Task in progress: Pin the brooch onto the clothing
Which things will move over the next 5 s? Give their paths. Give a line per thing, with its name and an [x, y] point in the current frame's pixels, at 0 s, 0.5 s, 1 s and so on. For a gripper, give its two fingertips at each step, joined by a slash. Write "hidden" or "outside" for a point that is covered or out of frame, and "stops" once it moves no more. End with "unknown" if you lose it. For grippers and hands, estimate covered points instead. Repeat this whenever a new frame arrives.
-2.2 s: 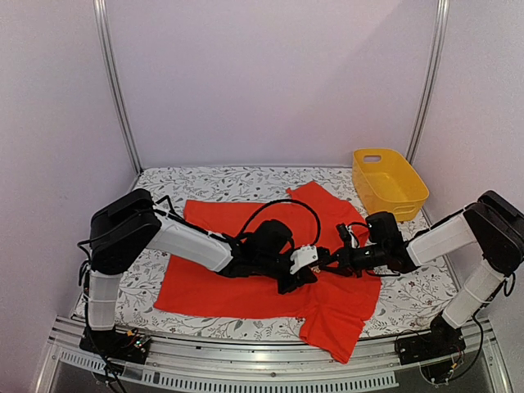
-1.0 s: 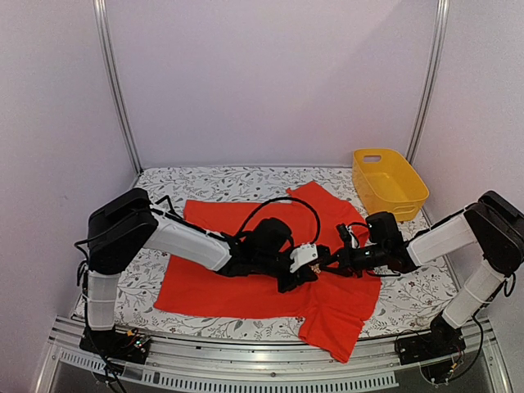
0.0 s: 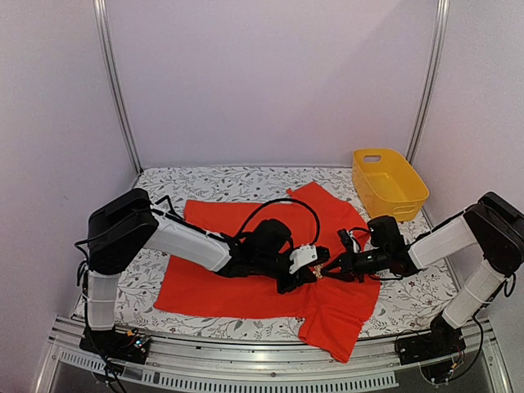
flower-shaped brooch: [318, 271] [318, 273] [319, 274] [320, 276] [321, 281] [321, 281] [320, 279] [322, 279] stops
robot's left gripper: [314, 278]/[314, 278] [314, 278]/[314, 279] [314, 279]/[314, 279] [315, 278]/[315, 280] [305, 272]/[309, 287] [313, 273]/[316, 284] [307, 271]/[310, 279] [314, 273]/[318, 282] [317, 281]/[318, 285] [319, 284]/[319, 284] [322, 281]/[322, 281]
robot's right gripper: [322, 273]/[322, 273] [322, 275]/[322, 275] [322, 276]/[322, 276] [324, 278]/[324, 278] [325, 284]/[325, 284] [325, 284]/[325, 284] [325, 283]/[325, 283] [326, 281]/[326, 281] [326, 281]/[326, 281] [326, 282]/[326, 282] [327, 281]/[330, 282]

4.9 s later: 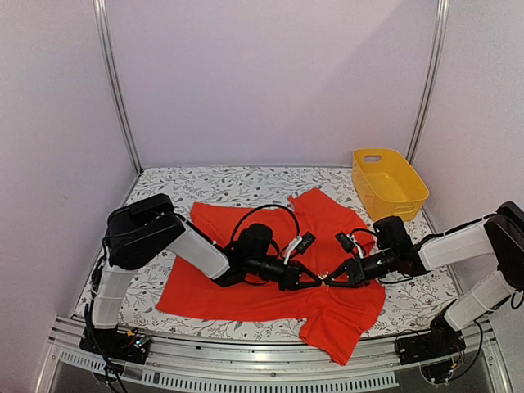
robot's right gripper: [326, 282]/[327, 283] [336, 276]/[341, 274] [339, 287]/[345, 281] [329, 293]/[335, 285] [324, 294]/[329, 285] [320, 295]/[325, 286] [317, 291]/[320, 284] [318, 287]/[320, 282] stops

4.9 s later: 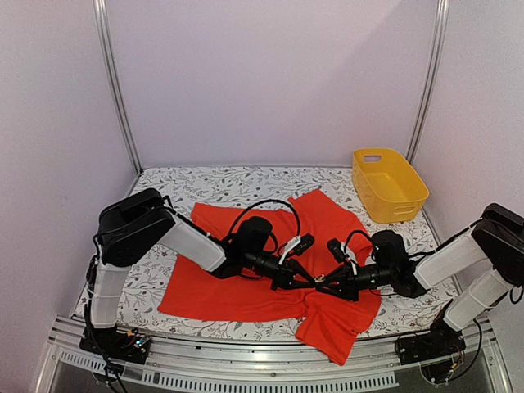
robot's right gripper: [317, 287]/[318, 284] [317, 287]/[317, 286] [318, 286]/[318, 285] [319, 287]/[320, 282] [321, 286]/[323, 278] [326, 286]/[327, 274] [327, 293]/[329, 281] [322, 296]/[322, 284] [318, 289]/[318, 283] [317, 287]/[317, 283] [316, 285]/[316, 283]

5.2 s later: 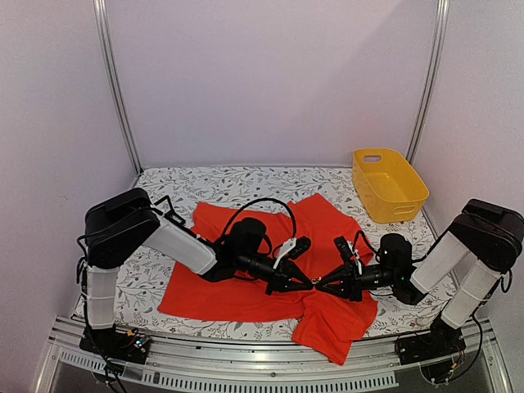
flower-shaped brooch: [316, 281] [315, 282] [317, 285] [323, 293] hidden [317, 284] [319, 278] [319, 278] [317, 277] stops
red T-shirt: [280, 269] [280, 269] [280, 269] [280, 269] [280, 269] [279, 265] [278, 262] [278, 261] [274, 257] stops
robot's left gripper: [312, 287]/[312, 287] [311, 288]/[311, 288] [311, 287]/[311, 287] [316, 298]/[316, 298] [310, 293]/[310, 310] [299, 289]/[300, 314] [229, 204]/[243, 211] [216, 211]/[229, 217] [199, 204]/[211, 210] [201, 199]/[211, 206] [209, 271]/[220, 280]
robot's right gripper: [317, 285]/[317, 283] [318, 286]/[318, 281] [327, 268]/[328, 261] [334, 249]/[344, 247] [335, 247]/[346, 245] [330, 223]/[341, 222] [333, 214]/[341, 213] [350, 285]/[350, 285] [365, 313]/[365, 313] [343, 278]/[343, 278] [348, 320]/[348, 320]

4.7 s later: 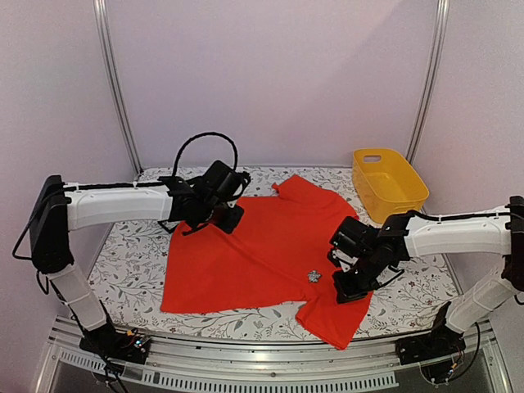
small black hinged box: [167, 214] [167, 214] [166, 216] [166, 217] [164, 218] [163, 218] [161, 217] [157, 216] stops
robot's left gripper: [223, 209]/[235, 217] [202, 280]/[213, 290] [213, 276]/[224, 288] [173, 220]/[187, 224] [171, 219]/[184, 224] [166, 218]/[182, 224] [159, 218]/[178, 224] [150, 217]/[171, 224] [167, 205]/[187, 212] [198, 211]/[205, 214] [211, 206]/[218, 210]
robot's right gripper: [338, 301]/[338, 301] [357, 327]/[357, 327] [360, 308]/[360, 308] [359, 242]/[359, 242] [361, 248]/[361, 248] [365, 247]/[365, 247] [369, 248]/[369, 248] [372, 244]/[372, 244] [358, 254]/[358, 254] [354, 304]/[354, 304] [367, 318]/[367, 318]

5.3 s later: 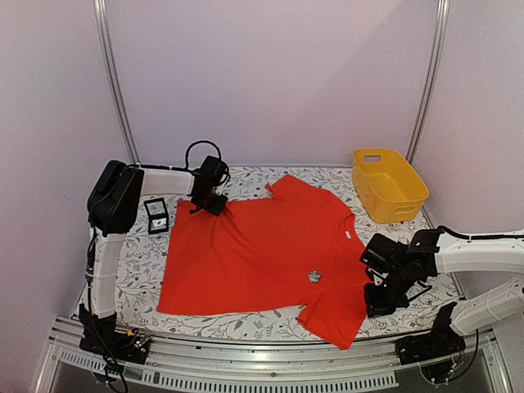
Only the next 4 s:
robot's left gripper: [210, 205]/[219, 209] [188, 216]/[198, 221] [191, 209]/[203, 214] [183, 197]/[201, 205] [176, 208]/[196, 216] [178, 198]/[200, 206] [175, 202]/[196, 210] [156, 159]/[184, 164] [109, 201]/[140, 198]
robot's right gripper: [369, 316]/[369, 316] [363, 274]/[363, 274] [362, 263]/[362, 263] [320, 191]/[331, 189] [322, 193]/[324, 192] [336, 189]/[336, 189] [331, 190]/[343, 186] [321, 148]/[346, 141] [391, 167]/[418, 169]

